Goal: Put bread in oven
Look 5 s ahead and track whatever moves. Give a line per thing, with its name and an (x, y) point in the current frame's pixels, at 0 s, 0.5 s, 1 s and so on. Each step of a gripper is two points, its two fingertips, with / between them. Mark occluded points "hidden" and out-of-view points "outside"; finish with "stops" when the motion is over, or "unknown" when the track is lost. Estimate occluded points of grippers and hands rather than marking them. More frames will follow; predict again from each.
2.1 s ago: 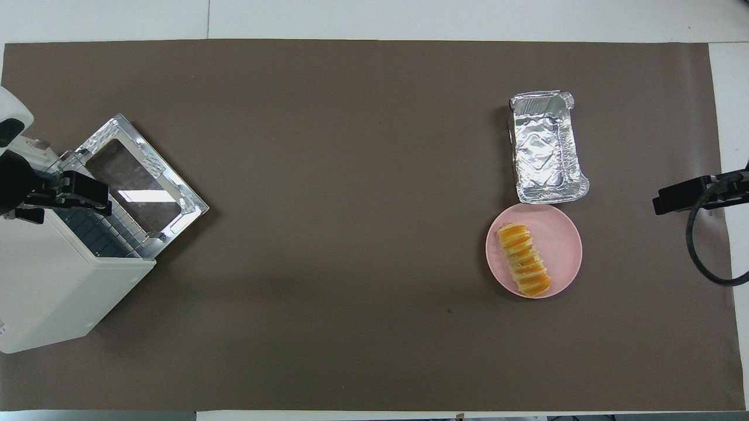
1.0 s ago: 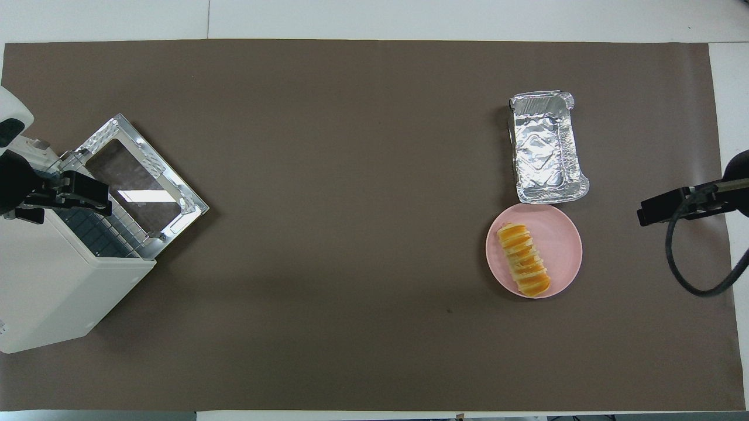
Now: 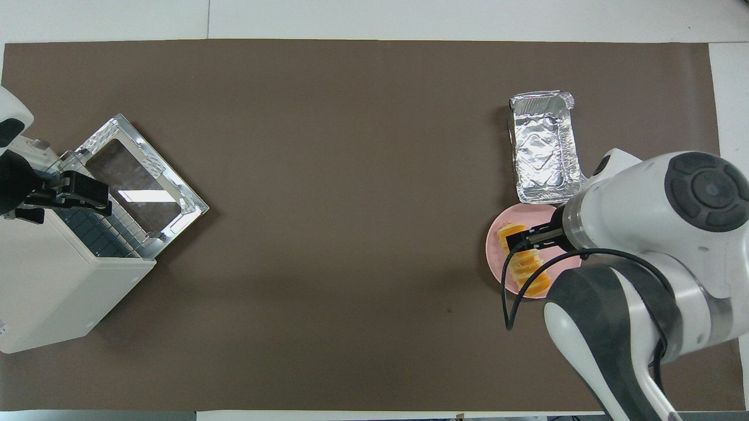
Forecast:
golden ridged bread roll: (524, 260) (524, 260) (524, 260) (524, 260) (524, 260) (524, 260) (522, 258) (526, 239) (546, 190) (564, 148) (558, 139)
robot's right gripper: (566, 230)/(517, 242) (542, 223)/(499, 239) (551, 218)/(512, 237) (550, 226)/(512, 244) (546, 232)/(508, 248) (544, 234)/(508, 250) (524, 241)/(512, 245) (521, 230)/(517, 232) (545, 171)/(540, 172) (570, 123)/(565, 124) (553, 114)/(549, 115)

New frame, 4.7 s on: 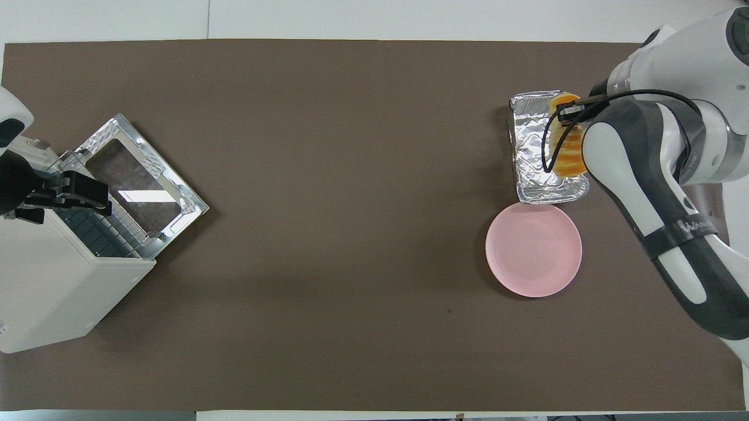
golden ridged bread roll: (569, 136) (550, 142) (534, 147) (538, 145) (538, 145) (538, 145) (538, 145) (541, 144) (549, 150) (525, 150) (473, 154)
aluminium foil tray: (547, 147) (546, 147) (546, 147) (548, 147) (548, 147) (548, 147) (548, 147) (549, 147) (556, 151) (530, 150) (474, 153)
robot's right gripper: (566, 119)/(561, 120) (547, 115)/(543, 116) (543, 131)/(528, 135) (580, 116)/(538, 125) (611, 109)/(567, 117) (611, 115)/(569, 123) (600, 118)/(560, 125) (582, 125)/(566, 128) (573, 125)/(573, 125) (573, 111)/(572, 112) (495, 123)/(494, 123)

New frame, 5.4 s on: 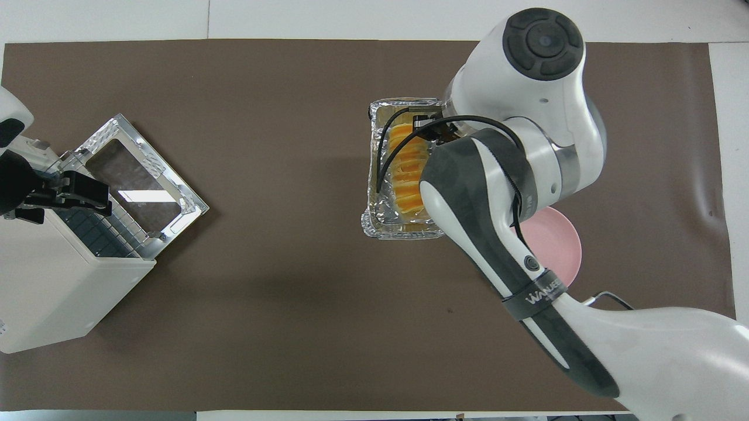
golden ridged bread roll: (406, 170) (384, 186) (355, 213) (343, 226) (343, 227) (343, 227) (343, 227) (343, 227) (346, 226) (331, 221) (268, 207)
aluminium foil tray: (405, 168) (381, 187) (351, 215) (339, 229) (339, 230) (339, 230) (339, 230) (340, 230) (344, 229) (329, 223) (261, 208)
robot's left gripper: (103, 207)/(39, 214) (103, 207)/(39, 214) (118, 208)/(54, 214) (130, 207)/(66, 211) (195, 194)/(133, 197) (272, 192)/(218, 197) (382, 215)/(335, 220) (398, 228)/(365, 234) (381, 230)/(375, 231) (367, 233)/(367, 233) (269, 178)/(268, 179)
robot's right gripper: (426, 146)/(425, 146) (376, 178)/(375, 178) (370, 195)/(369, 195) (375, 201)/(358, 201) (394, 192)/(351, 189) (455, 161)/(408, 152) (578, 127)/(525, 129) (695, 141)/(630, 144) (740, 182)/(668, 188) (746, 197)/(674, 201) (740, 208)/(670, 211)

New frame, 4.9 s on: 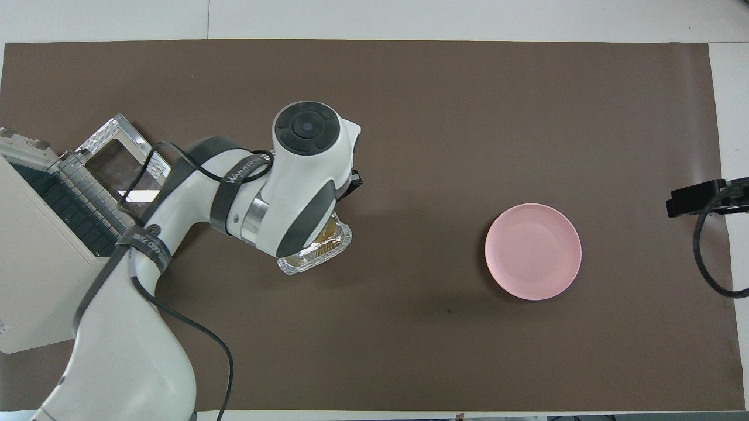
golden ridged bread roll: (302, 215) (183, 188) (124, 178) (103, 189) (88, 205) (83, 213) stops
aluminium foil tray: (297, 214) (171, 194) (116, 185) (92, 193) (77, 201) stops
robot's left gripper: (313, 192)/(312, 193) (204, 165)/(203, 166) (142, 157)/(141, 157) (111, 170)/(110, 171) (105, 188)/(104, 189) (102, 197)/(101, 197) (108, 184)/(85, 199) (92, 148)/(47, 179) (75, 160)/(17, 187) (49, 221)/outside (94, 220)/(28, 229)

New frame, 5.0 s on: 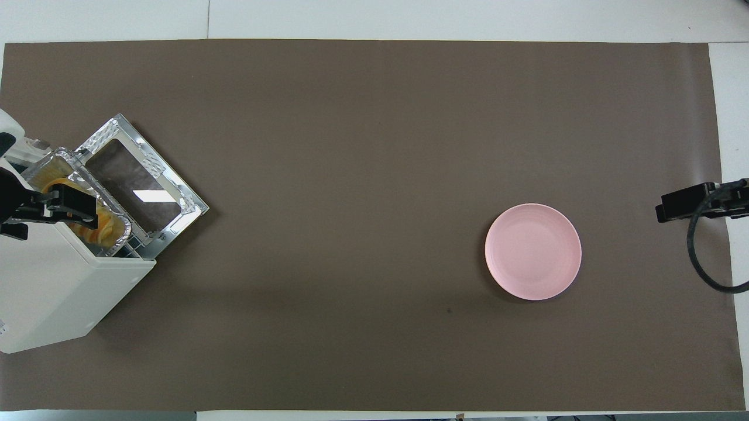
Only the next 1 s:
robot's left gripper: (94, 220)/(28, 229) (106, 214)/(43, 220) (104, 203)/(40, 209)

